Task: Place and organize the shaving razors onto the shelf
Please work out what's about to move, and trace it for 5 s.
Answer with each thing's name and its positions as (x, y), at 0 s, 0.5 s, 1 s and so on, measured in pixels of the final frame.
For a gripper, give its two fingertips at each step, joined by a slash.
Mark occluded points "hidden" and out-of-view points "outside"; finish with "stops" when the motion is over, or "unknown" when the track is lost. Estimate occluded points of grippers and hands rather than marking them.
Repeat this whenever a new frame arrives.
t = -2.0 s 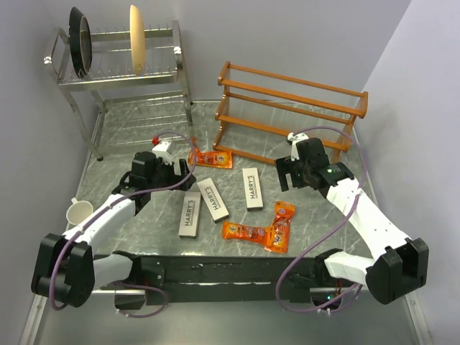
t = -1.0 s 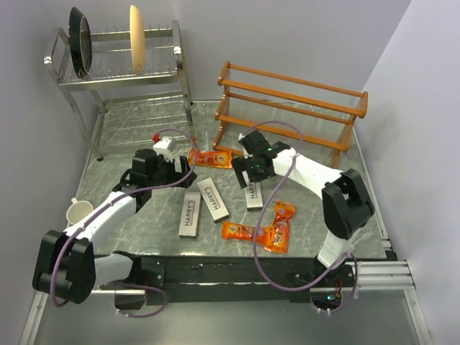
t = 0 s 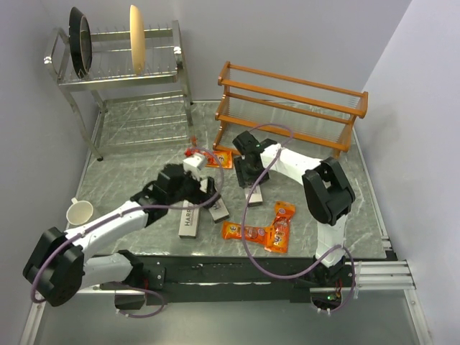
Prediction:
white Harry's razor box: (251, 185) (246, 178) (245, 179) (245, 179) (245, 179) (244, 179) (242, 172) (244, 156) (246, 143) stops
robot's left gripper: (201, 186)/(220, 196) (220, 197)/(239, 209) (239, 190)/(259, 199) (245, 191)/(263, 194) (238, 180)/(260, 184) (236, 188)/(254, 190) (230, 187)/(243, 190) (240, 157)/(252, 161) (239, 148)/(251, 153) (234, 145)/(254, 152) (216, 161)/(239, 170)
robot's right gripper: (244, 186)/(259, 183) (240, 181)/(263, 179) (286, 157)/(312, 160) (304, 162)/(329, 167) (299, 164)/(324, 170) (302, 163)/(326, 170) (300, 162)/(323, 169) (302, 160)/(325, 168) (305, 160)/(327, 168) (305, 160)/(327, 168) (307, 168)/(330, 176)

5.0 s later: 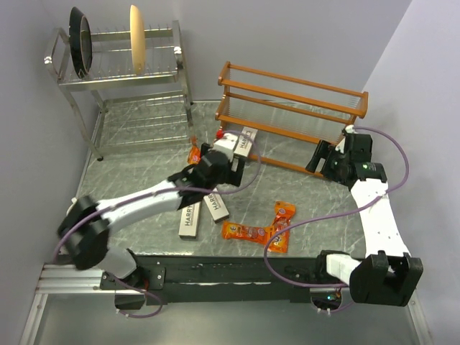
white Harry's razor box: (213, 200) (213, 200) (218, 195) (216, 197) (218, 196) (221, 195) (221, 194) (221, 194) (221, 193) (221, 193) (229, 185)
robot's left gripper: (216, 161)/(240, 169) (202, 206)/(225, 209) (209, 202)/(232, 203) (205, 201)/(228, 203) (208, 202)/(231, 203) (212, 200)/(235, 201) (211, 200)/(233, 199) (193, 180)/(216, 178) (145, 157)/(166, 146) (142, 160)/(162, 149) (142, 159)/(162, 147)
robot's right gripper: (307, 168)/(330, 176) (306, 168)/(329, 176) (304, 168)/(327, 176) (303, 168)/(325, 176) (302, 168)/(323, 176) (301, 168)/(322, 176) (297, 168)/(317, 174) (244, 200)/(261, 191) (221, 203)/(237, 191) (221, 209)/(235, 198) (228, 208)/(239, 200)

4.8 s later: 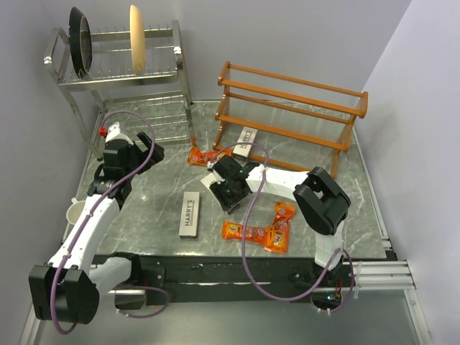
white Harry's razor box: (221, 193) (248, 170) (272, 160) (276, 148) (274, 145) hidden hidden hidden hidden (270, 144) (270, 144)
robot's left gripper: (142, 160)/(162, 148) (144, 158)/(163, 147) (145, 159)/(165, 147) (148, 158)/(167, 147) (153, 157)/(172, 147) (159, 162)/(180, 154) (171, 194)/(193, 189) (173, 201)/(196, 198) (180, 212)/(203, 212) (179, 224)/(203, 224) (180, 234)/(199, 233)
robot's right gripper: (225, 209)/(235, 201) (248, 188)/(261, 184) (265, 178)/(279, 178) (269, 163)/(282, 164) (264, 159)/(283, 160) (263, 165)/(284, 164) (270, 169)/(270, 169) (268, 162)/(268, 162) (262, 164)/(272, 163) (265, 157)/(279, 155) (269, 153)/(283, 153)

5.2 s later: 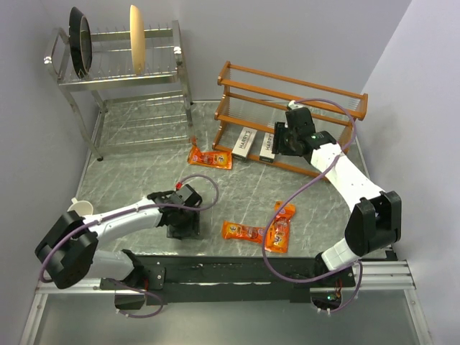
white Harry's razor box: (187, 214) (221, 187) (267, 172) (290, 169) (301, 171) (306, 161) (304, 159) (302, 156) stops
robot's left gripper: (181, 237)/(197, 237) (206, 216)/(220, 220) (246, 191)/(257, 199) (271, 182)/(281, 191) (277, 182)/(288, 191) (286, 174)/(297, 181) (287, 174)/(300, 178) (289, 165)/(304, 170) (286, 165)/(308, 172) (251, 182)/(269, 199) (227, 207)/(227, 231)
robot's right gripper: (273, 149)/(287, 150) (285, 145)/(299, 145) (330, 131)/(346, 135) (340, 140)/(355, 146) (339, 145)/(354, 151) (337, 148)/(352, 154) (335, 151)/(350, 157) (334, 151)/(348, 157) (333, 151)/(347, 157) (322, 159)/(340, 163) (298, 178)/(312, 171)

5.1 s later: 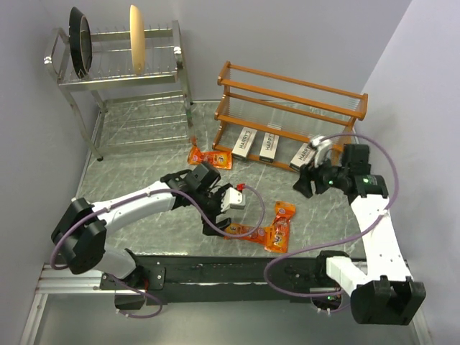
orange razor pack: (247, 233) (247, 233) (247, 233) (248, 214) (265, 176) (302, 145) (321, 136) (323, 131) stops
robot's left gripper: (226, 211)/(225, 235) (214, 198)/(222, 220) (180, 163)/(199, 174) (174, 158)/(194, 168) (199, 171)/(217, 181) (219, 162)/(236, 175) (221, 161)/(237, 174) (222, 162)/(238, 175) (225, 163)/(240, 176) (227, 166)/(242, 180) (247, 202)/(261, 218)
robot's right gripper: (293, 186)/(306, 177) (275, 235)/(277, 214) (262, 245)/(259, 224) (255, 234)/(254, 225) (261, 178)/(268, 172) (301, 157)/(311, 157) (315, 145)/(326, 146) (317, 137)/(328, 138) (314, 134)/(334, 136) (320, 137)/(342, 138) (318, 170)/(340, 164)

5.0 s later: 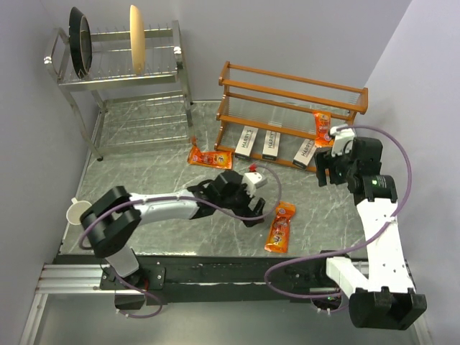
orange razor pack: (280, 227) (280, 227) (280, 227) (269, 219) (249, 206) (247, 206) (247, 206) (246, 204) (253, 181) hidden hidden
robot's left gripper: (250, 202)/(263, 219) (278, 187)/(286, 202) (280, 202)/(283, 211) (281, 206)/(281, 206) (232, 189)/(240, 190) (235, 169)/(240, 187) (243, 187)/(234, 204) (242, 193)/(233, 206) (239, 192)/(237, 200) (254, 155)/(257, 159) (264, 136)/(269, 141)
robot's right gripper: (318, 173)/(341, 167) (322, 178)/(346, 172) (320, 172)/(344, 166) (319, 170)/(342, 164) (315, 166)/(338, 161) (313, 170)/(336, 165) (313, 170)/(336, 164) (313, 170)/(336, 164) (314, 169)/(337, 164) (326, 161)/(351, 161) (329, 160)/(354, 161)

